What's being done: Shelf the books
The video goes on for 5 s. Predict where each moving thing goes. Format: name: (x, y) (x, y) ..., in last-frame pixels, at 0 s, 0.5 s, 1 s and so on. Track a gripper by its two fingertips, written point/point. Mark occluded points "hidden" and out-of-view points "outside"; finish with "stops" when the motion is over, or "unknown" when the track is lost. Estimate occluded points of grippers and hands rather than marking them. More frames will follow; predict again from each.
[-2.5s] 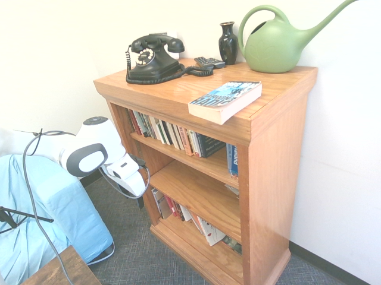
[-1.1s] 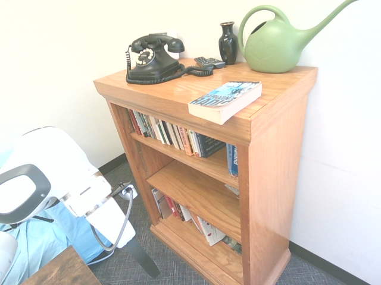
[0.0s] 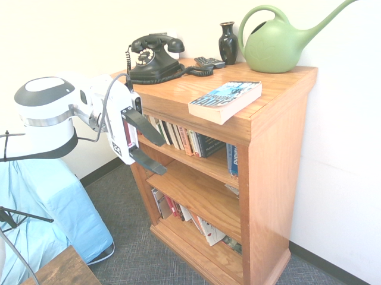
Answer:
blue paperback book: (226, 101) (226, 101) (226, 101) (226, 101) (226, 101) (226, 101) (226, 101) (227, 101) (227, 100) (213, 107) (186, 127)
gripper: (161, 137)/(164, 165) (183, 117)/(184, 148) (197, 106)/(198, 137) (209, 100)/(209, 130) (216, 96)/(216, 127) (218, 94)/(218, 125) (219, 92)/(219, 124) (221, 102)/(221, 120) (221, 107)/(221, 115) (210, 118)/(209, 124) (175, 150)/(176, 156)

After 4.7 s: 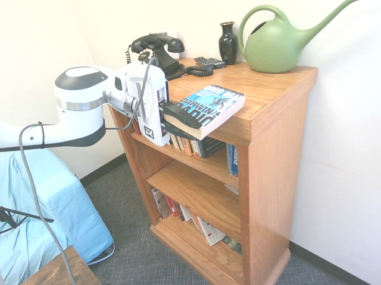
blue paperback book: (207, 110) (171, 140) (143, 171) (152, 175) (169, 171) (186, 166) (196, 161) (203, 158) (208, 155) (212, 154) (216, 153)
gripper: (196, 127)/(196, 133) (155, 167)/(155, 171) (129, 212)/(129, 212) (149, 214)/(146, 213) (175, 203)/(171, 202) (191, 196)/(187, 196) (197, 190)/(193, 189) (205, 184)/(201, 183) (209, 180)/(205, 180) (216, 183)/(212, 183) (220, 176)/(216, 176)

